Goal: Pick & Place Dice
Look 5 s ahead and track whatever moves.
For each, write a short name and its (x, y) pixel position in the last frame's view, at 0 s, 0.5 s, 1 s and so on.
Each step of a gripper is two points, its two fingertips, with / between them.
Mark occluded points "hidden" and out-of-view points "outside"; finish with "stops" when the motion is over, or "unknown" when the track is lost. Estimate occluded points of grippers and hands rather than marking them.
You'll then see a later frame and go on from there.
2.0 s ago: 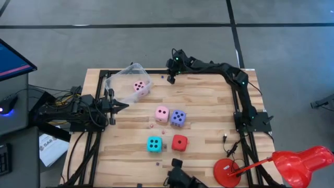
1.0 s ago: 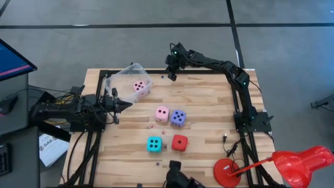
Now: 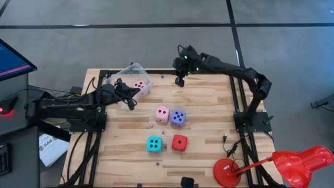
robot's left gripper: (141, 89)/(141, 89) (144, 84)/(144, 84) (154, 77)/(154, 77) (162, 72)/(162, 72) (160, 68)/(160, 68) (166, 67)/(166, 67) (168, 71)/(168, 71) (166, 70)/(170, 72) (166, 68)/(172, 72) (160, 71)/(166, 74) (161, 74)/(167, 75)
robot's right gripper: (172, 74)/(172, 74) (184, 80)/(184, 80) (195, 80)/(195, 80) (195, 82)/(195, 82) (195, 82)/(195, 82) (197, 79)/(197, 79) stops

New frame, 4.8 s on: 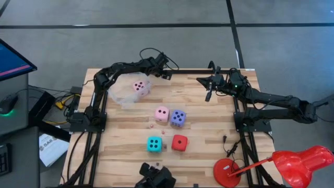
robot's left gripper: (159, 73)/(165, 75) (161, 74)/(166, 75) (160, 74)/(165, 74) (160, 75)/(166, 76) (160, 76)/(166, 78) (160, 77)/(165, 78) (161, 77)/(164, 78) (162, 77)/(164, 78) (164, 71)/(165, 72) (157, 70)/(158, 71) (143, 81)/(144, 82)

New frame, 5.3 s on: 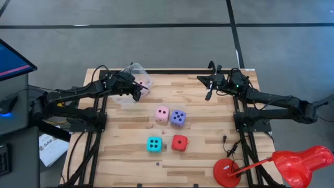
robot's left gripper: (141, 87)/(142, 88) (136, 81)/(138, 82) (137, 79)/(138, 81) (140, 74)/(141, 75) (141, 71)/(143, 72) (131, 79)/(133, 80) (127, 84)/(129, 85) stops

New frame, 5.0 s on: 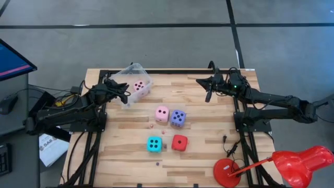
robot's right gripper: (196, 80)/(196, 80) (196, 80)/(196, 80) (196, 80)/(196, 80) (196, 80)/(196, 80) (196, 80)/(196, 80) (197, 81)/(197, 81) (208, 85)/(208, 85) (209, 90)/(209, 90) (214, 92)/(214, 92) (212, 95)/(212, 95) (212, 95)/(212, 95)

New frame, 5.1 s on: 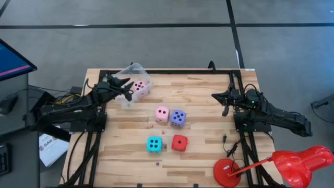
robot's left gripper: (131, 78)/(134, 81) (131, 74)/(138, 81) (130, 72)/(139, 81) (134, 72)/(141, 84) (145, 78)/(150, 91) (155, 86)/(158, 100) (162, 95)/(162, 109) (165, 106)/(163, 119) stops

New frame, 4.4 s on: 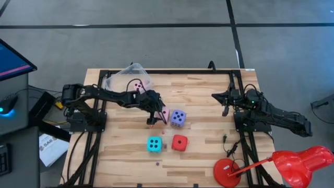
large pink die: (162, 114) (162, 114) (162, 114) (162, 114) (162, 114) (163, 115) (162, 108) (161, 100) (155, 84) (134, 69) (129, 72)
robot's left gripper: (165, 107)/(163, 120) (165, 108)/(163, 120) (165, 105)/(163, 118) (164, 106)/(163, 119) (162, 106)/(161, 119) (163, 108)/(162, 121) (163, 109)/(162, 121) (162, 103)/(162, 115) (152, 77)/(156, 90) (128, 65)/(138, 74) (121, 69)/(133, 76)

